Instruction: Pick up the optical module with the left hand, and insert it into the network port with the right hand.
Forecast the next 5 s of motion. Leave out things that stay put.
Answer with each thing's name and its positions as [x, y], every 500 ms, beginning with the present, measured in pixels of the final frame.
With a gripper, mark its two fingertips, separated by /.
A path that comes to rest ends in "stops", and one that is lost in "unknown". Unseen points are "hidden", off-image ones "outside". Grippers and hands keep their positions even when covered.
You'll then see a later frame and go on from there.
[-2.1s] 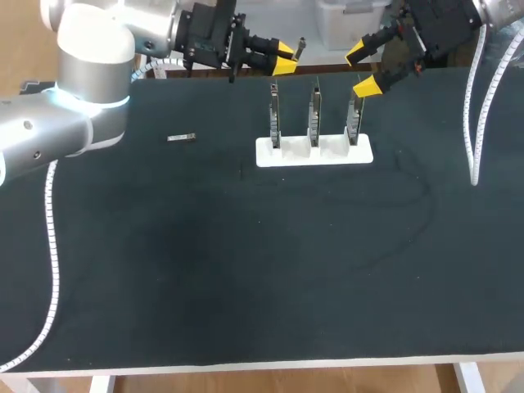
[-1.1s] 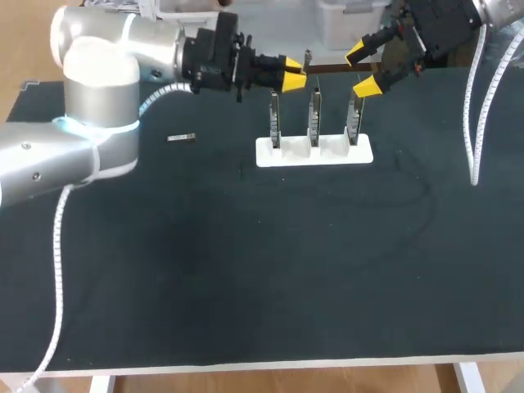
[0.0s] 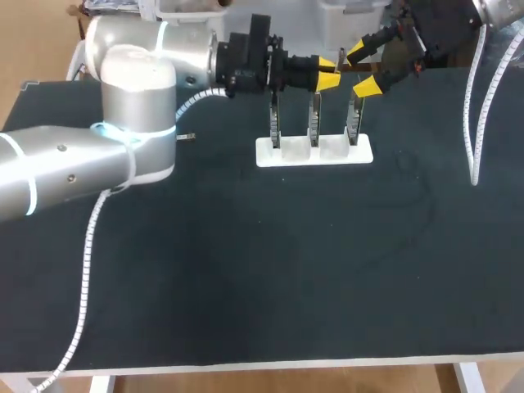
small silver optical module: [340, 61] [337, 61] [339, 64] [339, 64] [333, 60] [329, 55] stops
robot's left gripper: [338, 73]/[338, 78] [336, 73]/[336, 78] [337, 76]/[337, 81] [337, 76]/[337, 81] [333, 76]/[333, 81] [328, 65]/[328, 70] stops
robot's right gripper: [356, 90]/[349, 61] [356, 90]/[349, 61] [356, 90]/[349, 61] [356, 90]/[349, 61] [356, 90]/[349, 61] [356, 90]/[349, 61] [356, 90]/[349, 61] [355, 75]/[345, 42] [341, 71]/[330, 34] [334, 69]/[322, 33] [334, 68]/[322, 33]

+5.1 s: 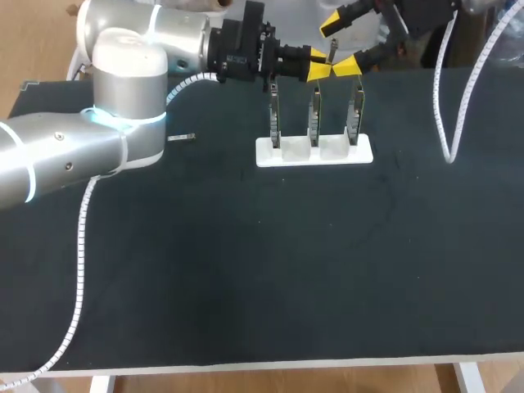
robot's left gripper: [329, 63]/[329, 68] [330, 64]/[329, 69] [330, 65]/[330, 69] [330, 55]/[329, 77] [330, 49]/[329, 84] [324, 52]/[322, 83] [316, 62]/[314, 93] [308, 56]/[311, 90] [307, 59]/[309, 91] [305, 54]/[308, 87] [300, 60]/[303, 92]
robot's right gripper: [334, 68]/[322, 33] [330, 56]/[326, 44] stops

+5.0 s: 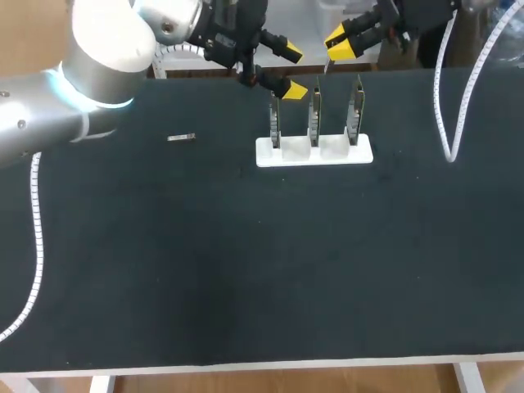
small silver optical module: [330, 60] [327, 63] [324, 67] [321, 71] [320, 76] [320, 78] stops
robot's right gripper: [329, 52]/[327, 47] [326, 59]/[324, 53] [325, 63]/[323, 58] [319, 61]/[317, 57] [319, 67]/[317, 63] [318, 73]/[316, 68] stops

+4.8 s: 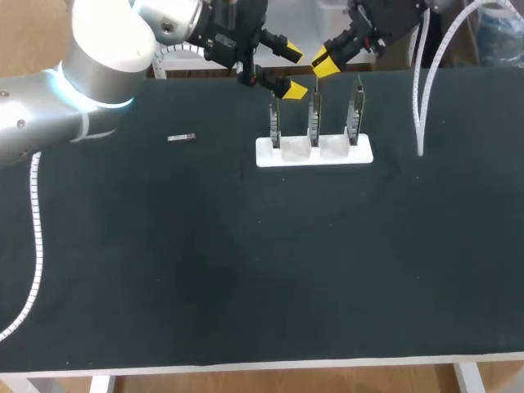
robot's right gripper: [316, 71]/[314, 67] [313, 70]/[311, 65] [314, 69]/[312, 65] [314, 73]/[312, 69] [313, 77]/[311, 72] [316, 86]/[308, 64] [317, 88]/[307, 63] [319, 75]/[308, 47] [316, 69]/[309, 53] [313, 61]/[313, 61] [313, 66]/[313, 66]

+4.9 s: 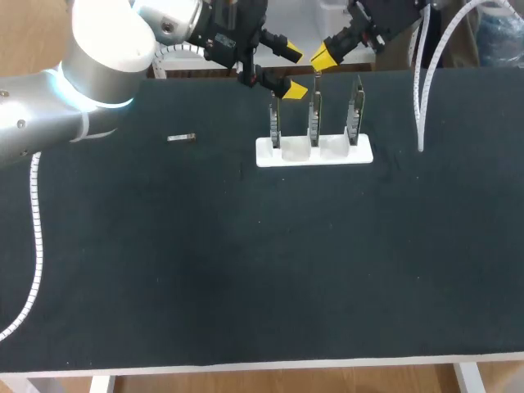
small silver optical module: [317, 84] [317, 87] [316, 92] stops
robot's right gripper: [313, 64]/[313, 64] [314, 66]/[314, 66] [313, 74]/[313, 74] [312, 78]/[312, 78] [312, 74]/[312, 74] [330, 64]/[330, 64] [362, 60]/[362, 60] [375, 59]/[375, 58] [377, 60]/[375, 55] [380, 70]/[372, 46] [389, 71]/[381, 47]

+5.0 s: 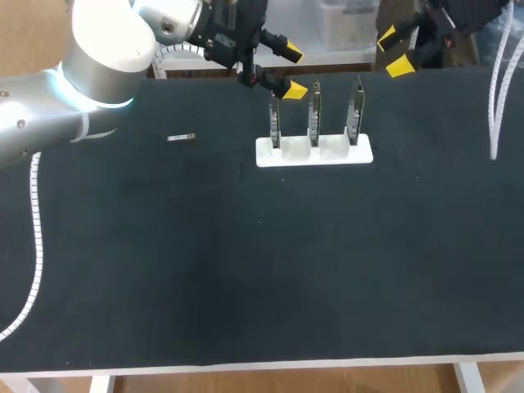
robot's left gripper: [300, 59]/[303, 92] [300, 59]/[303, 92] [300, 59]/[303, 92] [300, 59]/[303, 92] [300, 59]/[303, 92] [300, 59]/[303, 92] [294, 51]/[297, 85] [265, 58]/[269, 89] [263, 53]/[266, 89] [262, 36]/[266, 76] [234, 43]/[240, 77]
robot's right gripper: [389, 71]/[381, 47] [400, 81]/[390, 55] [407, 84]/[394, 57] [410, 87]/[396, 62] stops

